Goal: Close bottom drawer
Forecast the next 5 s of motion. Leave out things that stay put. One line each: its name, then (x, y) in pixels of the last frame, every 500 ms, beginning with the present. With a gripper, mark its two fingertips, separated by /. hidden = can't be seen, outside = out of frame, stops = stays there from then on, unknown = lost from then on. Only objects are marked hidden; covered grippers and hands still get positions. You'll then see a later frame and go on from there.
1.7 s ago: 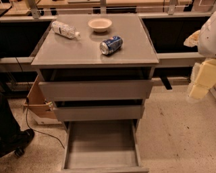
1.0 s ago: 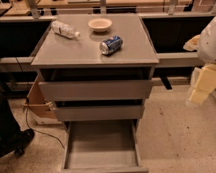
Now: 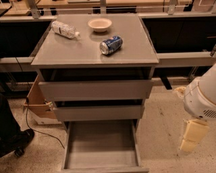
robot gripper with yellow fingers: (173, 91)/(182, 153) (170, 103)/(174, 163) (166, 116)/(166, 172) (154, 130)/(153, 172) (150, 134)/(148, 172) (144, 145)/(141, 172) (134, 153)/(131, 172) (126, 158)/(122, 172) (124, 159)/(119, 172) (123, 161)/(117, 172) (122, 162)/(115, 172)

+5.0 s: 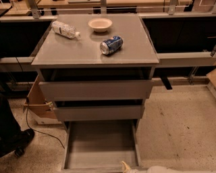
robot gripper with yellow fingers: (122, 162)/(115, 172) (120, 163)/(113, 172) (118, 163)/(112, 172) (117, 164)/(112, 172) (118, 163)/(112, 172) (121, 162)/(115, 172) (122, 162)/(116, 172) (122, 161)/(117, 172) (125, 157)/(119, 172) (126, 156)/(120, 172) (124, 159)/(119, 172)

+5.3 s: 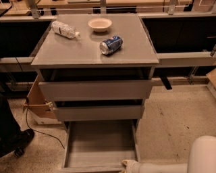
grey drawer: (102, 148) (102, 144) (101, 143) (101, 141) (101, 139) stops
robot gripper with yellow fingers: (122, 162)/(119, 172) (121, 158)/(118, 166) (120, 156)/(118, 164) (120, 155)/(117, 161) (118, 154)/(117, 157) (119, 154)/(116, 161) (120, 153)/(114, 172) (121, 157)/(116, 171) (123, 163)/(122, 165) (124, 159)/(123, 161) (124, 155)/(123, 157)

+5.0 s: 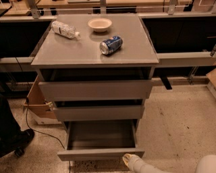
grey drawer: (101, 138) (101, 136) (101, 134) (101, 132) stops
robot gripper with yellow fingers: (124, 155)/(123, 157) (123, 152)/(122, 153) (120, 147)/(119, 149) (117, 144)/(116, 146) (116, 143)/(115, 145) (116, 143)/(115, 144) (117, 142)/(116, 144) (117, 146)/(116, 147) (123, 151)/(122, 152) (129, 149)/(128, 150) (130, 145)/(129, 146)

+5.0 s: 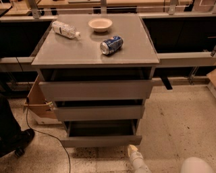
robot gripper with yellow fingers: (130, 145)/(129, 146) (128, 142)/(127, 143) (128, 141)/(126, 142) (127, 139)/(125, 140) (127, 139)/(125, 140) (126, 139)/(125, 140) (124, 141)/(123, 142) (122, 144)/(121, 145) (120, 146)/(118, 147) (116, 147)/(115, 148) (118, 150)/(116, 151)

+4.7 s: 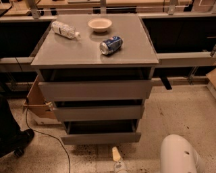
robot gripper with yellow fingers: (115, 147)/(114, 148) (119, 151)/(117, 152) (113, 155)/(111, 156) (108, 158)/(106, 159) (107, 157)/(101, 160) (109, 155)/(97, 160) (107, 148)/(99, 152) (106, 140)/(104, 141) (114, 132)/(112, 132) (120, 126)/(118, 126) (125, 125)/(123, 126)

